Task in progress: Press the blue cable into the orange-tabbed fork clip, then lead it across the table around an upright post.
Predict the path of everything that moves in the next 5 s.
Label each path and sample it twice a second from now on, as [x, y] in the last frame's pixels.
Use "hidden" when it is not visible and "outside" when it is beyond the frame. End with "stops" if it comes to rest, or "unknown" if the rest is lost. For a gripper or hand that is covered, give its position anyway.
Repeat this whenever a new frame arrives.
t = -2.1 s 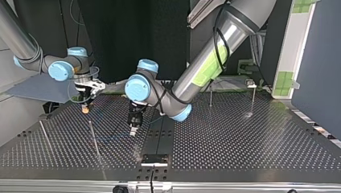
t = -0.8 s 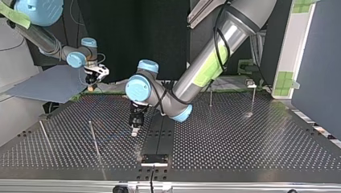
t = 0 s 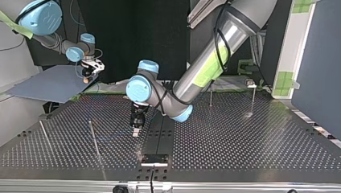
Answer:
robot's left gripper: [135, 132] [140, 133] [142, 129] [141, 128] [142, 128] [141, 125] [132, 123] [109, 122] [100, 122] [100, 117] [102, 118]

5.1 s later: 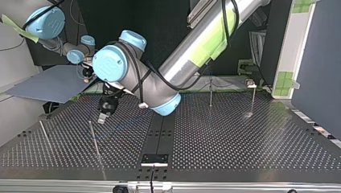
robot's left gripper: [103, 118] [110, 119] [112, 119] [114, 114] [117, 117] [123, 118] [125, 113] [134, 104] [140, 93] [152, 79] [163, 68]

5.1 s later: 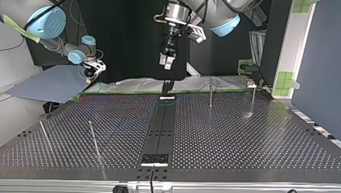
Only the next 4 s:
robot's left gripper: [166, 66] [175, 56] [184, 48] [193, 45] [189, 49] stops

